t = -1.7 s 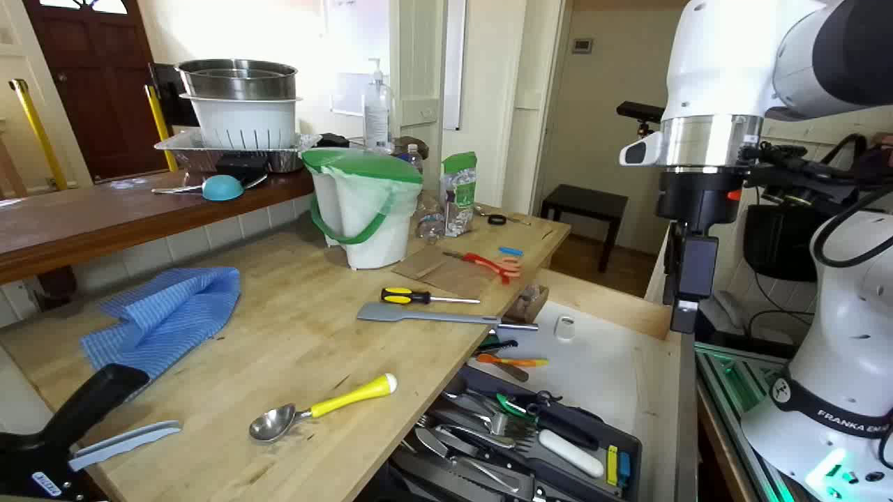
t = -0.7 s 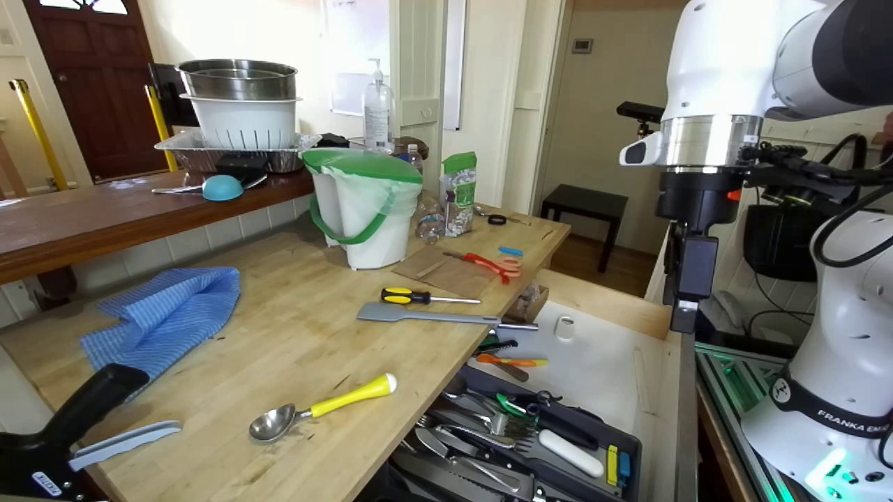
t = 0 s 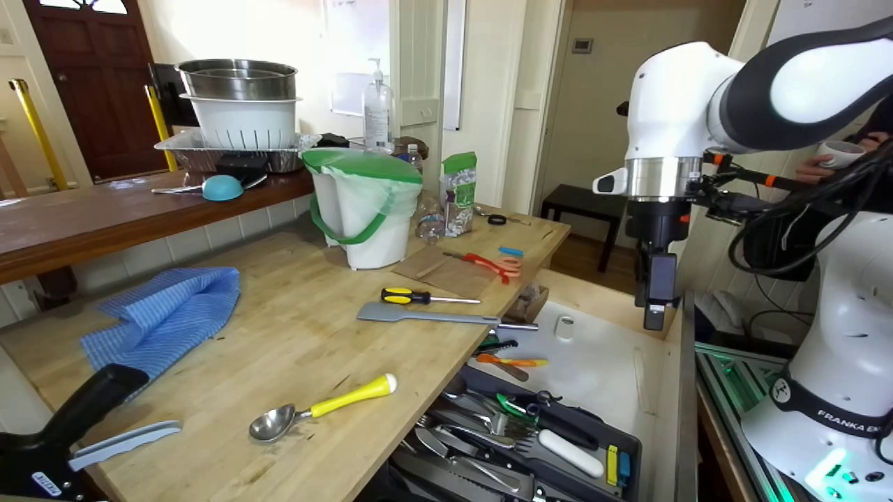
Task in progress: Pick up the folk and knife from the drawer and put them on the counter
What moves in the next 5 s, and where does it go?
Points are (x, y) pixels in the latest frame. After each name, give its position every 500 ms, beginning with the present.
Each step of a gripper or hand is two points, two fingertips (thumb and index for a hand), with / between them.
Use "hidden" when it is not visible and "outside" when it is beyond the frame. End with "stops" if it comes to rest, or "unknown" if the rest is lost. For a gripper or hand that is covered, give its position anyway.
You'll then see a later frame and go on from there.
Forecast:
human hand: (827, 156)/(801, 169) (855, 141)/(839, 149) (851, 132)/(836, 143) (845, 124)/(831, 137) (860, 107)/(842, 124) (861, 124)/(840, 141) (847, 139)/(827, 156) (846, 137)/(829, 154) (855, 126)/(843, 141) (861, 119)/(853, 132) outside
gripper: (643, 307)/(653, 329) (611, 312)/(622, 334) (584, 321)/(581, 339) (555, 362)/(541, 387) (549, 374)/(533, 402) (555, 378)/(538, 411) (552, 394)/(533, 429) (544, 394)/(524, 426) (539, 398)/(521, 427) (543, 401)/(536, 412) (545, 402)/(544, 403)

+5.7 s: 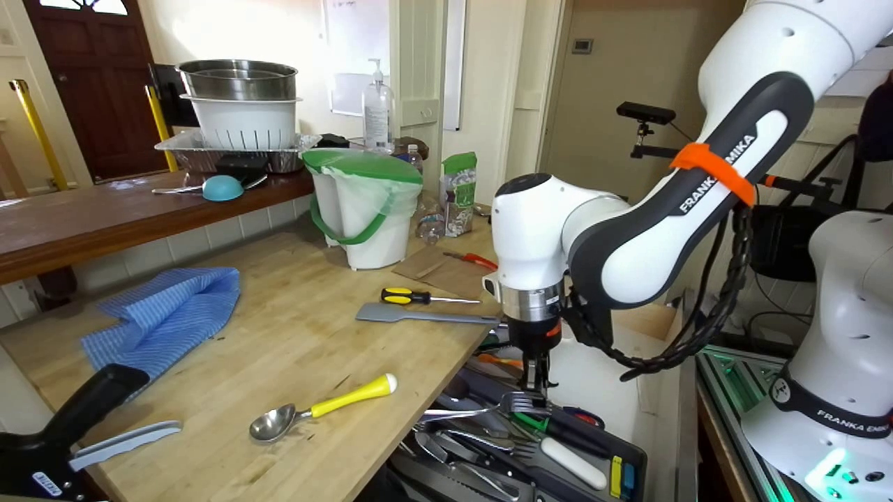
silver metal fork: (484, 410) (505, 406) (483, 322) (423, 317) (363, 312) (339, 324) (340, 333) stops
human hand: outside outside outside outside outside outside outside outside (879, 104)/(866, 119) (862, 118)/(844, 134) (857, 141)/(839, 159)
gripper: (540, 401)/(540, 403) (567, 381)/(568, 383) (542, 313)/(542, 314) (476, 273)/(476, 273) (417, 295)/(416, 296) (401, 319)/(395, 325) (460, 293)/(442, 319) (531, 365)/(539, 411) (574, 404)/(570, 451) (579, 384)/(558, 417) (564, 379)/(545, 412)

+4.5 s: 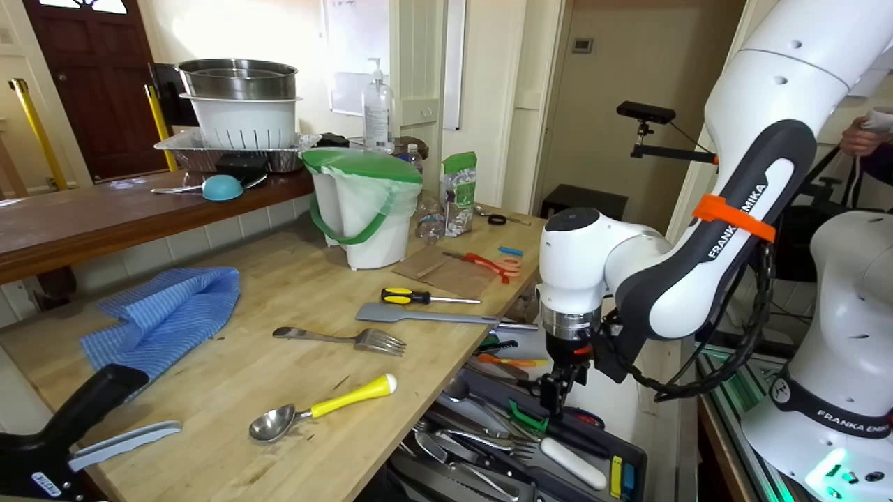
human hand: (861, 119)/(843, 135) (857, 142)/(840, 160) (868, 158)/(854, 172) (860, 168)/(851, 181) (856, 172)/(845, 185) (854, 159)/(843, 172) (857, 145)/(847, 158) (863, 131)/(849, 146) (864, 134)/(842, 153) (864, 148)/(843, 165) outside
gripper: (579, 383)/(557, 416) (562, 380)/(543, 412) (538, 393)/(520, 424) (529, 407)/(513, 441) (534, 415)/(518, 448) (528, 428)/(519, 443) (523, 431)/(522, 432) (528, 413)/(523, 422) (535, 384)/(520, 413) (531, 381)/(517, 408) (512, 381)/(499, 408)

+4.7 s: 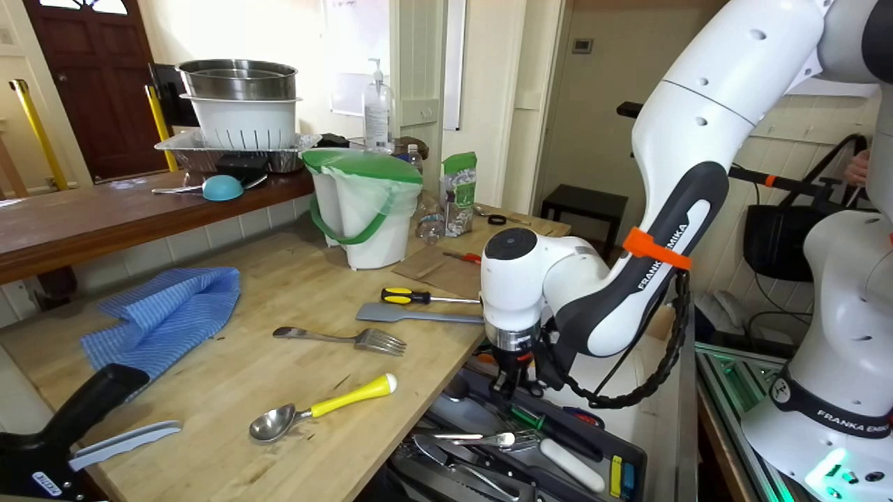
black and green knife: (540, 424) (540, 424) (540, 425) (542, 425) (545, 416) (549, 383) (540, 313) (526, 260) (529, 250) (524, 249) (513, 250)
human hand: (865, 153)/(847, 169) outside outside outside outside (887, 57)/(876, 72) (841, 49)/(824, 65) (801, 82)/(786, 95) (835, 139)/(818, 153) (811, 146)/(785, 159) (843, 126)/(824, 139)
gripper: (521, 378)/(507, 405) (509, 391)/(497, 419) (512, 403)/(501, 433) (514, 411)/(506, 429) (519, 407)/(515, 414) (522, 361)/(518, 368) (512, 290)/(507, 294) (521, 239)/(515, 240) (525, 238)/(518, 239) (525, 238)/(518, 238) (513, 238)/(507, 236)

